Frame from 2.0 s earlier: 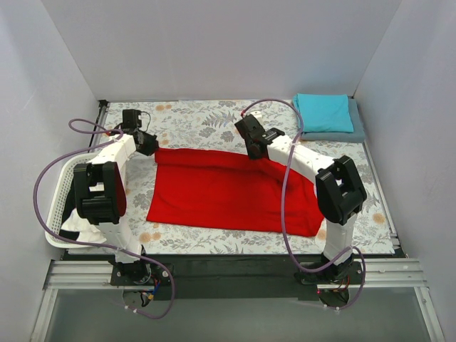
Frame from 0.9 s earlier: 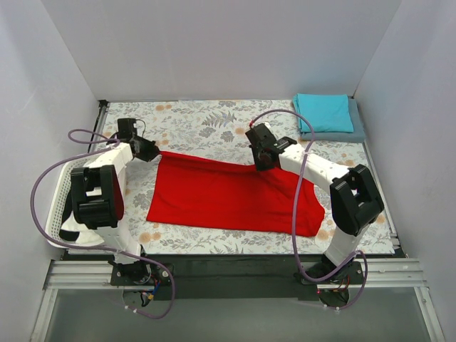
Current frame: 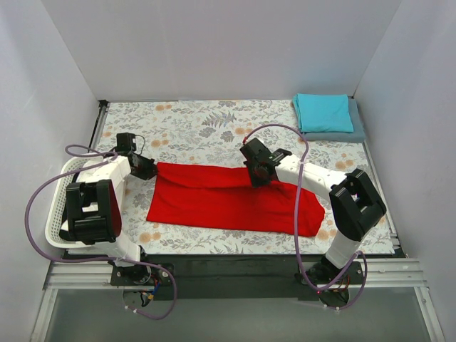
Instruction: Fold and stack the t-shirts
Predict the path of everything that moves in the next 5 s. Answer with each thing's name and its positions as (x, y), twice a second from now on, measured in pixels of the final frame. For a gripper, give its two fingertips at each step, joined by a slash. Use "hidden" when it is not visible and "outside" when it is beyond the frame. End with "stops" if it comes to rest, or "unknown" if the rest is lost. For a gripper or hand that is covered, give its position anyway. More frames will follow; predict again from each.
robot's left gripper: (157, 173)/(157, 171) (153, 174)/(154, 173) (153, 181)/(154, 180) (150, 188)/(156, 177) (148, 176)/(155, 163) (169, 176)/(178, 165) (171, 177)/(179, 166) (171, 178)/(180, 168) stops
robot's right gripper: (257, 184)/(257, 184) (257, 186)/(257, 186) (257, 194)/(257, 194) (250, 197)/(262, 193) (269, 161)/(282, 160) (268, 169)/(281, 167) (277, 173)/(278, 173) (275, 177)/(275, 177) (265, 201)/(270, 200) (274, 189)/(286, 188) (261, 202)/(270, 199)

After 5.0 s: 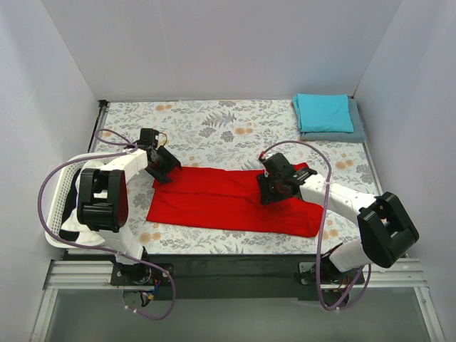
robot's left gripper: (172, 180)/(181, 169) (172, 180)/(181, 169) (173, 179)/(182, 169) (174, 179)/(183, 169) (174, 179)/(183, 169) (174, 179)/(183, 169) (174, 179)/(183, 169) (178, 165)/(186, 155) (180, 168)/(187, 157) (178, 168)/(185, 157) (177, 168)/(184, 156)
robot's right gripper: (262, 201)/(271, 198) (256, 205)/(267, 201) (274, 207)/(286, 205) (274, 210)/(285, 209) (276, 211)/(276, 211) (278, 220)/(278, 220) (277, 228)/(283, 228) (299, 173)/(310, 176) (300, 169)/(306, 171) (310, 176)/(310, 176) (313, 176)/(313, 176)

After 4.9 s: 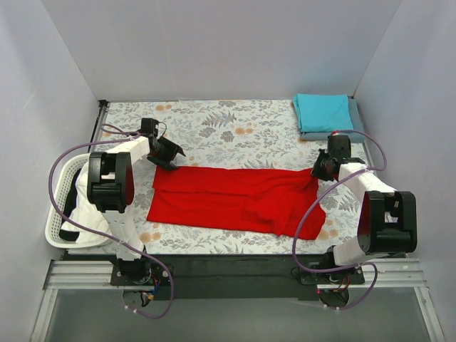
red t-shirt: (238, 201) (238, 201) (238, 201) (229, 193) (227, 188) (228, 185) (229, 184) (228, 182) (228, 177) (229, 171) (229, 171)
robot's left gripper: (177, 168)/(184, 157) (176, 161)/(183, 151) (181, 173)/(190, 167) (173, 193)/(181, 186) (193, 221)/(201, 213) (206, 178)/(217, 170) (203, 138)/(215, 134) (218, 132)/(229, 130) (215, 131)/(224, 128) (204, 131)/(209, 127) (191, 138)/(204, 128)
robot's right gripper: (314, 174)/(314, 174) (304, 174)/(315, 178) (279, 188)/(290, 190) (263, 168)/(273, 169) (237, 138)/(249, 136) (241, 132)/(259, 127) (268, 142)/(284, 145) (269, 148)/(278, 151) (248, 129)/(259, 130) (248, 125)/(266, 125) (260, 139)/(278, 140)

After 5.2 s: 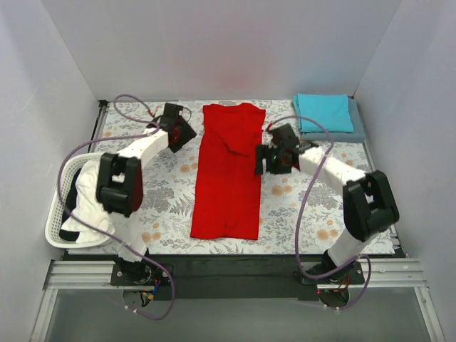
red t-shirt: (229, 171) (229, 171) (229, 171) (231, 172) (233, 175) (233, 176) (235, 179) (236, 183) (236, 176) (236, 163) (236, 159)
robot's left gripper: (182, 146)/(193, 137) (171, 207)/(181, 198) (181, 233)/(190, 225) (186, 233)/(195, 226) (191, 233)/(201, 227) (201, 241)/(206, 238) (205, 243)/(206, 242) (202, 250)/(204, 249) (216, 217)/(218, 216) (213, 186)/(214, 185) (209, 169)/(211, 168)
robot's right gripper: (255, 173)/(273, 172) (247, 233)/(260, 230) (249, 236)/(261, 234) (259, 236)/(259, 236) (265, 240)/(268, 239) (261, 239)/(272, 239) (263, 237)/(263, 237) (268, 247)/(268, 247) (261, 214)/(261, 214) (263, 184)/(263, 184) (264, 169)/(264, 169)

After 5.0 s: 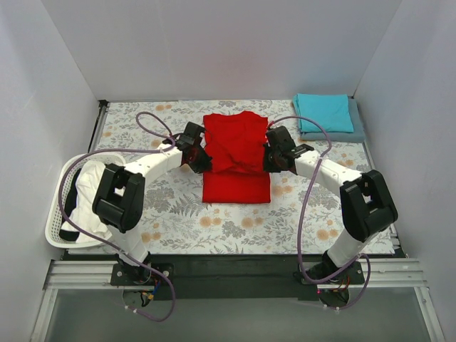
red t-shirt: (236, 159) (236, 157) (236, 157) (236, 157) (236, 157) (236, 159) (231, 171) (225, 180) stops
robot's left gripper: (209, 169)/(211, 168) (205, 163)/(210, 159) (208, 159)/(209, 158) (226, 161)/(227, 160) (227, 155)/(228, 154) (222, 159)/(223, 158) (215, 174)/(216, 173) (207, 179)/(208, 178) (201, 172)/(203, 170) (186, 223)/(193, 217) (190, 237)/(198, 229)
robot's right gripper: (264, 168)/(264, 168) (259, 159)/(267, 160) (255, 151)/(264, 151) (245, 164)/(250, 164) (247, 159)/(251, 158) (247, 159)/(251, 159) (245, 177)/(249, 176) (254, 178)/(258, 178) (258, 177)/(265, 177) (264, 212)/(276, 212) (263, 217)/(271, 218)

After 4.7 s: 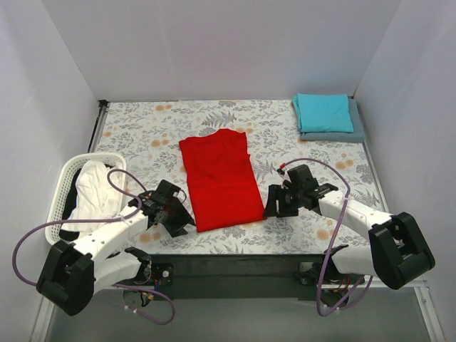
red t-shirt: (224, 180) (224, 180) (224, 180) (223, 182) (226, 190) (227, 183) (227, 173) (228, 166) (227, 159) (227, 155) (227, 155)
robot's left gripper: (187, 232)/(194, 224) (193, 236)/(201, 228) (195, 234)/(201, 226) (198, 229)/(199, 228) (193, 239)/(194, 238) (199, 202)/(201, 201) (198, 167)/(199, 166) (201, 144)/(202, 143) (198, 141)/(199, 140) (187, 135)/(193, 125) (212, 134)/(213, 133)
robot's right gripper: (263, 215)/(275, 215) (262, 217)/(270, 218) (260, 216)/(267, 217) (262, 218)/(262, 218) (258, 241)/(258, 241) (253, 196)/(253, 196) (255, 166)/(255, 166) (254, 143)/(254, 143) (254, 135)/(254, 135) (255, 124)/(268, 128) (232, 132)/(239, 133)

